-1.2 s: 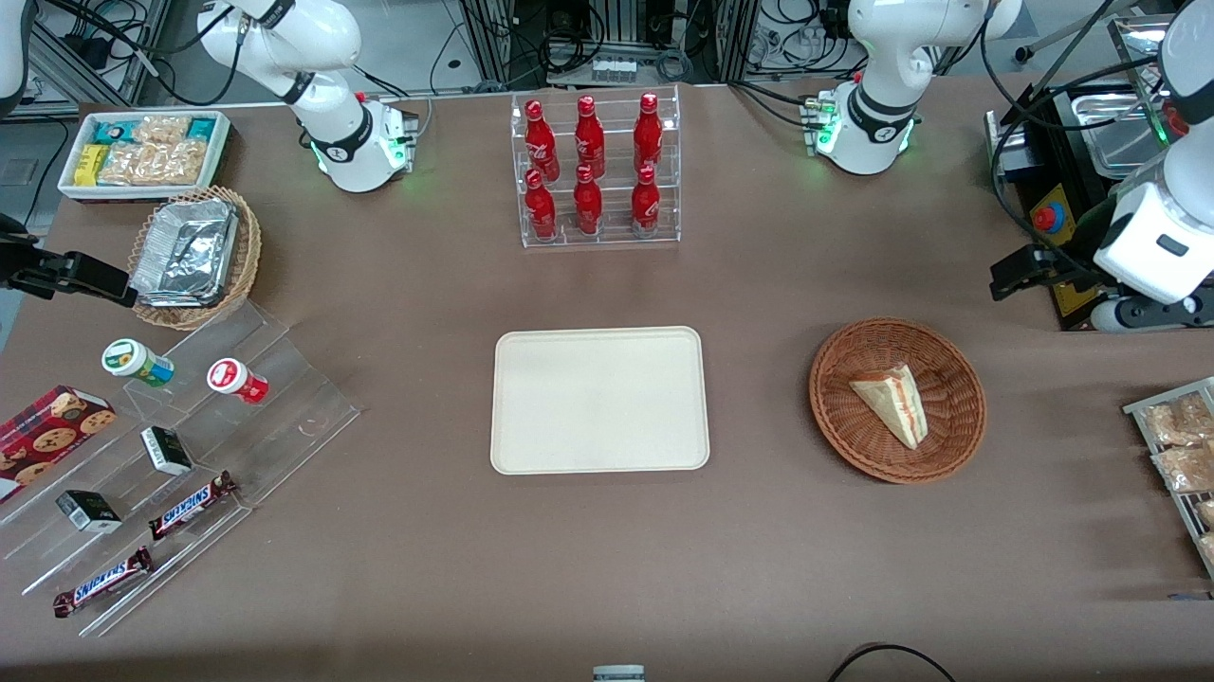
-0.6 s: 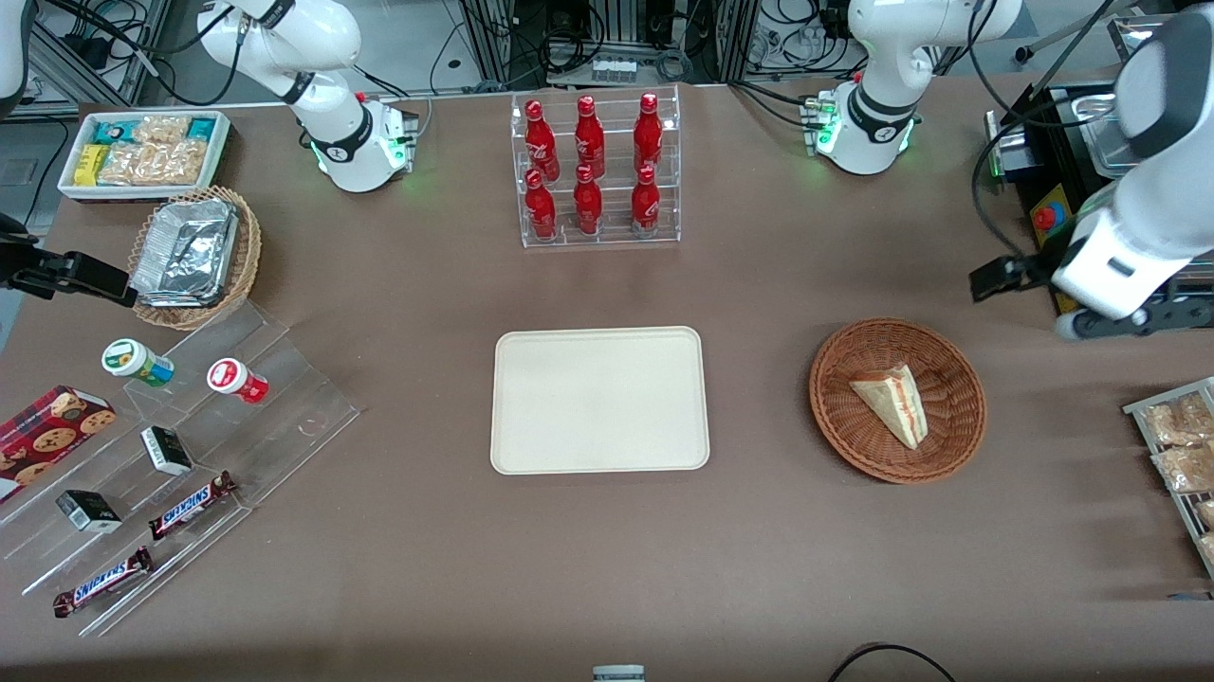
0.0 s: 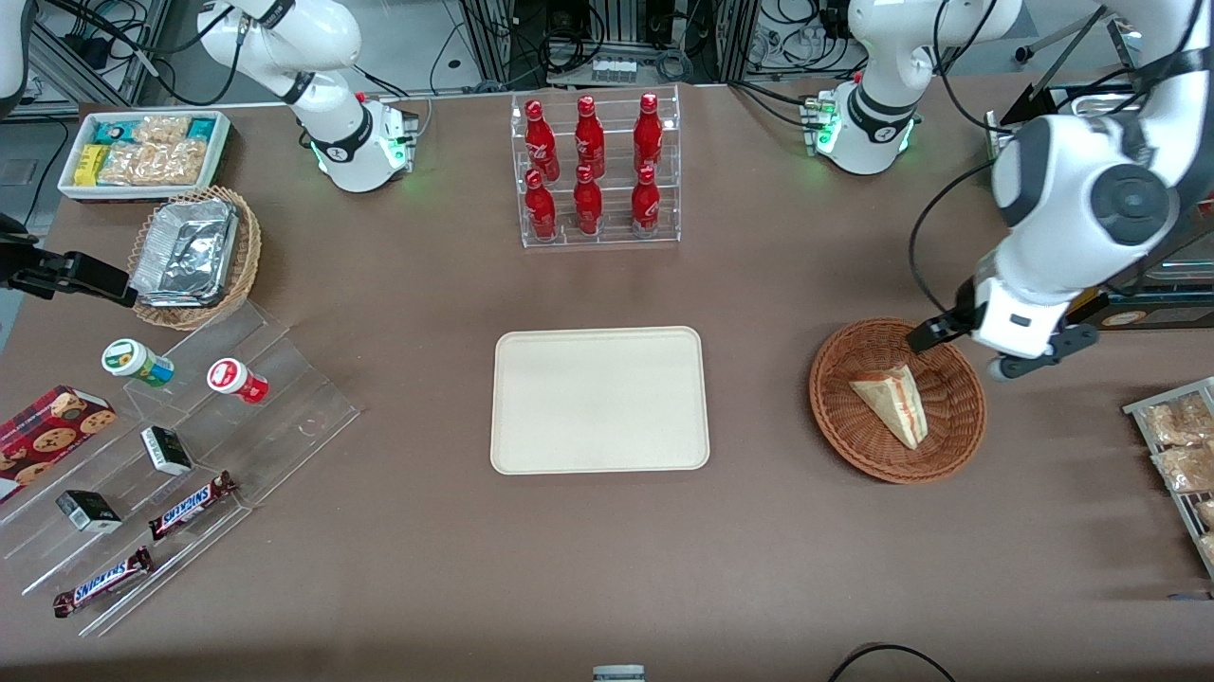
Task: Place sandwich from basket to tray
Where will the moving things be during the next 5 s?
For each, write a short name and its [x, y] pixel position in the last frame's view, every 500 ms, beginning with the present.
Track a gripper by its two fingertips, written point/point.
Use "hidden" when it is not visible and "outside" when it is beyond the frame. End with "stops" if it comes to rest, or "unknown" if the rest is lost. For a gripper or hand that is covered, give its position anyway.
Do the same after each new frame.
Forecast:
triangular sandwich: [893, 404] [893, 404] [893, 404] [893, 404] [893, 404] [898, 396] [866, 385] [753, 385] [664, 388] [637, 392] [641, 399]
gripper: [917, 348]/[970, 324] [894, 363]/[942, 339] [887, 383]/[931, 358] [877, 398]/[918, 372] [879, 397]/[900, 382] [898, 381]/[907, 375] [866, 361]/[875, 358] [743, 355]/[753, 354] [653, 362]/[662, 362] [636, 376]/[645, 376] [639, 382]/[648, 382]

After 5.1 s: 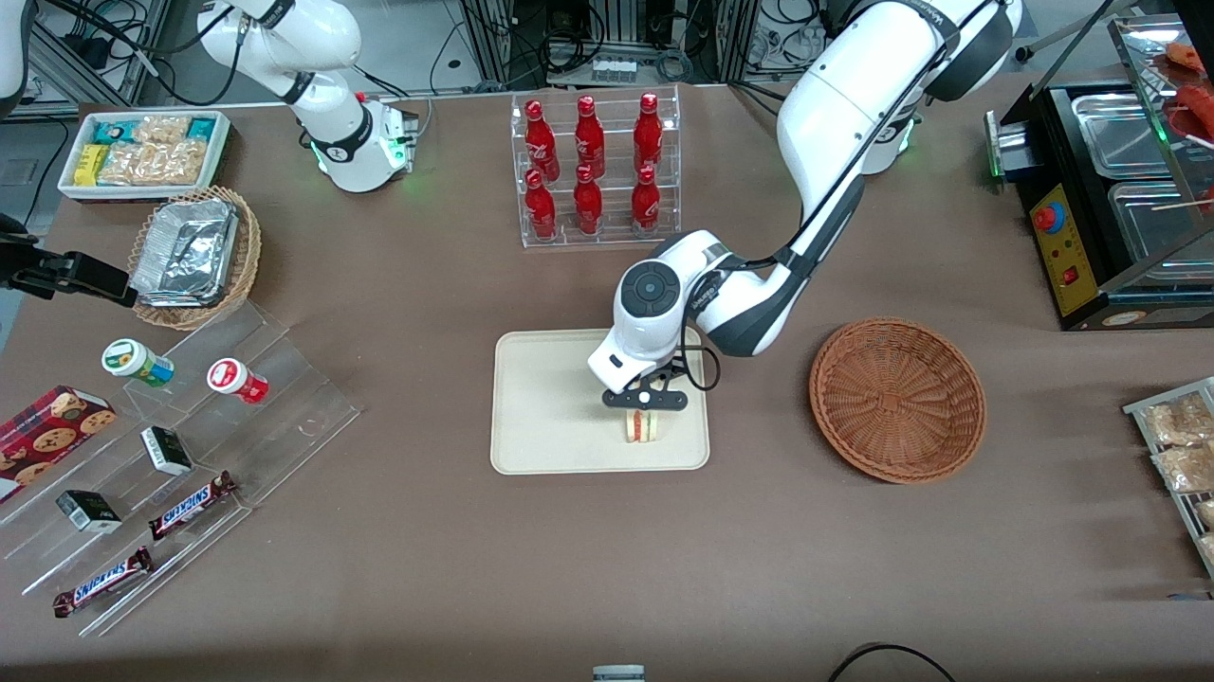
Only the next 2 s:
gripper: [639, 381]/[648, 382] [627, 381]/[656, 382] [626, 387]/[679, 384] [677, 412]/[736, 399] [805, 431]/[864, 409]

